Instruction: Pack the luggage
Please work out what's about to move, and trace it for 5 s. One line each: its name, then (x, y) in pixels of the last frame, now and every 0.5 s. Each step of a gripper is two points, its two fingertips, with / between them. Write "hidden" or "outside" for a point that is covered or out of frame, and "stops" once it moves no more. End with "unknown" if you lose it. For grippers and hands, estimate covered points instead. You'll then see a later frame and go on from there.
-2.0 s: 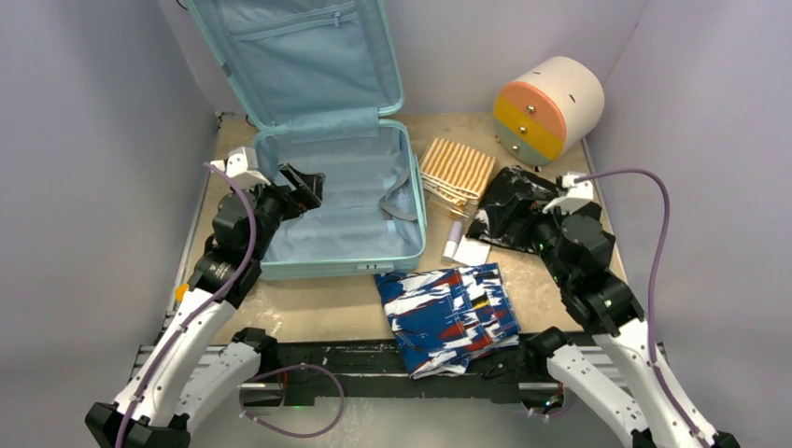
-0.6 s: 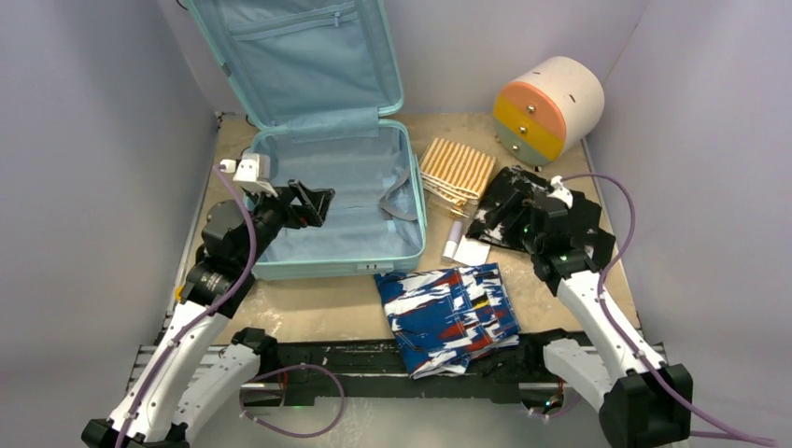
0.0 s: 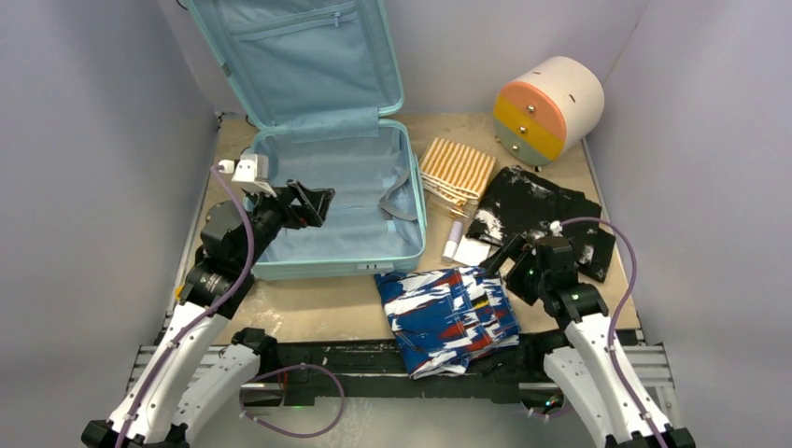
robot's left gripper: (299, 186)/(331, 189) (305, 193)/(337, 193) (308, 244)/(337, 238) (320, 286)/(349, 277) (359, 325)/(394, 329) (377, 330)/(405, 321) (396, 338)/(416, 323) (411, 336)/(423, 323) (415, 332)/(417, 330) (420, 324)/(423, 323) (443, 317)/(447, 318)
robot's right gripper: (481, 265)/(506, 285) (488, 285)/(512, 310) (492, 261)/(518, 282) (471, 251)/(497, 265) (465, 253)/(489, 265) (461, 256)/(484, 266) (461, 264)/(484, 274) (462, 265)/(484, 275) (462, 268)/(484, 278) (470, 252)/(494, 260) (490, 225)/(517, 227)

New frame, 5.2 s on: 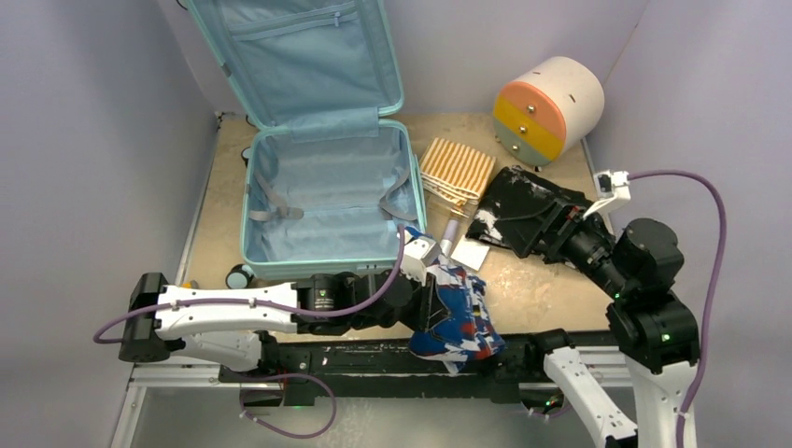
blue patterned folded garment: (449, 306) (426, 260) (378, 158) (346, 129) (369, 124) (352, 162) (360, 154) (382, 128) (380, 170) (366, 184) (361, 191)
robot's left gripper: (445, 308)/(449, 310) (437, 258)/(441, 262) (393, 140)/(398, 142) (365, 113)/(370, 114) (376, 96)/(379, 97) (321, 159)/(324, 158) (338, 130)/(341, 130) (368, 86)/(369, 88) (358, 150)/(359, 150) (338, 177)/(341, 177) (310, 185)/(332, 176)
robot's right gripper: (499, 219)/(528, 219) (507, 222)/(537, 220) (494, 240)/(523, 242) (478, 256)/(505, 260) (473, 254)/(499, 257) (469, 258)/(496, 261) (468, 259)/(495, 262) (469, 261)/(496, 264) (469, 261)/(496, 264) (468, 267)/(495, 270) (467, 268)/(493, 271)

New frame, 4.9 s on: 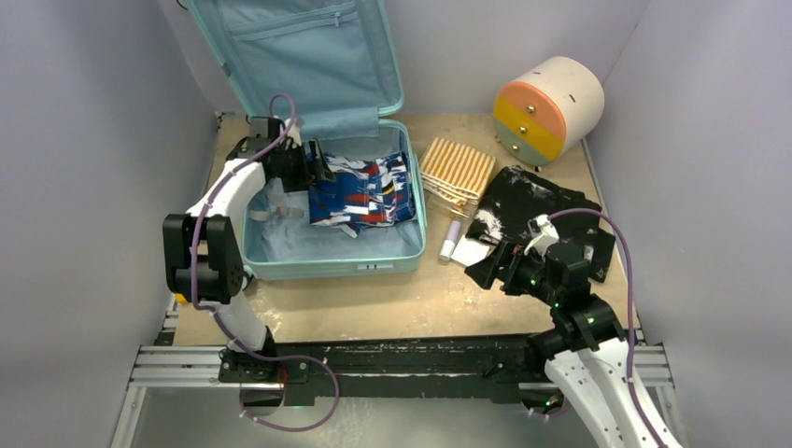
blue patterned folded garment: (361, 191) (361, 191) (361, 190) (348, 176) (337, 172) (335, 176) stops
robot's left gripper: (313, 186)/(334, 178) (306, 193)/(327, 178) (324, 177)/(325, 176) (316, 150)/(318, 149) (295, 156)/(308, 152) (289, 105)/(313, 102) (305, 155)/(316, 151) (301, 171)/(311, 167) (314, 137)/(333, 132) (307, 155)/(333, 147) (304, 153)/(335, 150)
robot's right gripper: (467, 268)/(493, 271) (467, 268)/(493, 272) (467, 268)/(493, 272) (467, 268)/(493, 272) (466, 269)/(493, 273) (465, 266)/(491, 270) (465, 265)/(491, 269) (465, 264)/(491, 268) (466, 262)/(493, 265) (489, 227)/(521, 234) (486, 161)/(523, 167)

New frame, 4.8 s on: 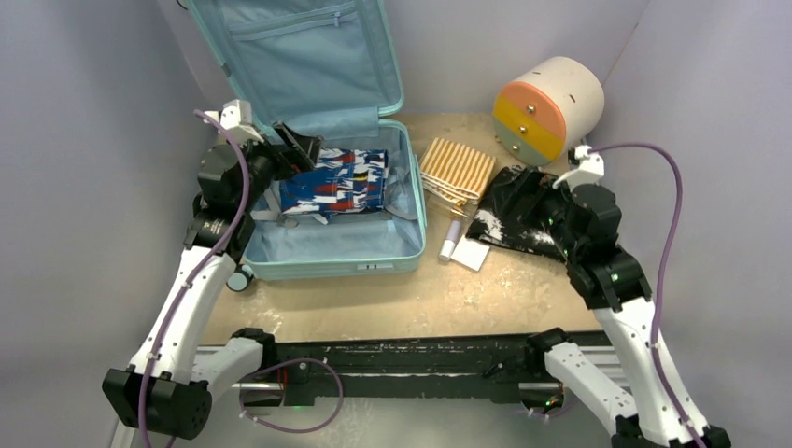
black and white folded garment: (538, 220) (538, 220) (538, 220) (538, 219) (538, 218) (538, 221) (537, 231) (533, 236) (530, 241) (529, 245) (529, 237)
robot's left gripper: (289, 145)/(321, 138) (318, 175)/(347, 175) (318, 175)/(348, 174) (323, 179)/(352, 178) (320, 178)/(349, 176) (319, 178)/(348, 175) (336, 183)/(362, 181) (413, 218)/(437, 217) (453, 246)/(480, 234) (465, 259)/(492, 242) (440, 232)/(470, 215)
robot's right gripper: (495, 186)/(530, 193) (472, 168)/(507, 176) (514, 229)/(533, 258) (524, 237)/(529, 269) (526, 228)/(527, 249) (527, 242)/(527, 243) (531, 246)/(531, 247) (531, 245)/(531, 246) (530, 253)/(530, 253) (528, 254)/(529, 254) (534, 237)/(534, 238)

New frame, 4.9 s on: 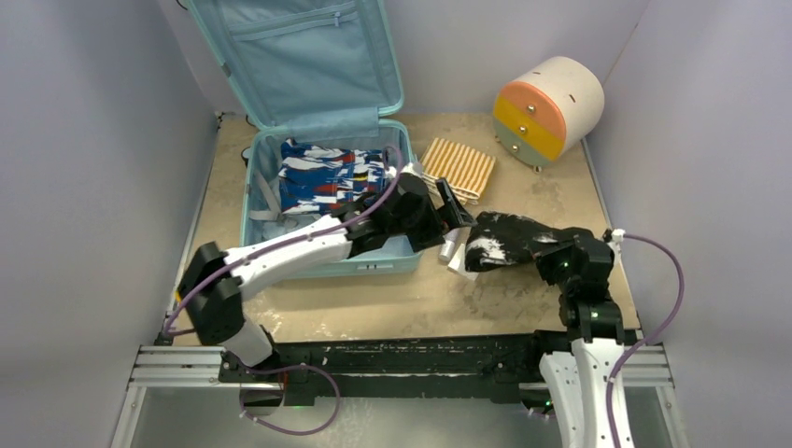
black and white folded garment: (530, 245) (522, 182) (420, 160) (383, 167) (348, 174) (346, 171) (335, 137) (336, 169) stops
robot's left gripper: (444, 238)/(474, 221) (377, 188)/(409, 173) (302, 191)/(338, 175) (265, 192)/(303, 174) (273, 213)/(311, 195) (269, 222)/(305, 202) (258, 222)/(293, 200) (259, 225)/(295, 204) (274, 223)/(312, 205) (298, 202)/(331, 187) (304, 199)/(335, 181)
robot's right gripper: (531, 243)/(532, 244) (532, 175)/(533, 175) (426, 144)/(427, 144) (358, 86)/(359, 86) (342, 169)/(343, 169) (333, 159)/(334, 160) (324, 122)/(325, 123) (323, 175)/(324, 175) (324, 202)/(347, 211) (377, 152)/(401, 159) (369, 175)/(392, 192)

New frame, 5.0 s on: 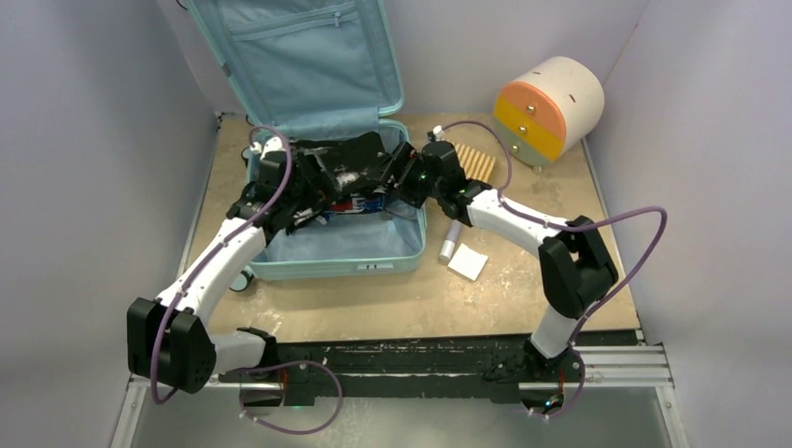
robot's left gripper: (305, 199)/(336, 181) (295, 196)/(322, 176) (288, 202)/(312, 179) (286, 207)/(309, 184) (284, 207)/(307, 184) (281, 207)/(304, 184) (278, 207)/(300, 183) (277, 208)/(299, 183) (277, 208)/(298, 183) (294, 168)/(309, 154) (317, 178)/(317, 178)
robot's right gripper: (369, 175)/(392, 192) (364, 167)/(386, 190) (365, 170)/(391, 193) (364, 180)/(386, 206) (369, 176)/(387, 199) (375, 179)/(375, 180) (358, 161)/(359, 161) (355, 159)/(356, 159) (366, 194)/(390, 196) (379, 123)/(385, 124) (372, 178)/(372, 178)

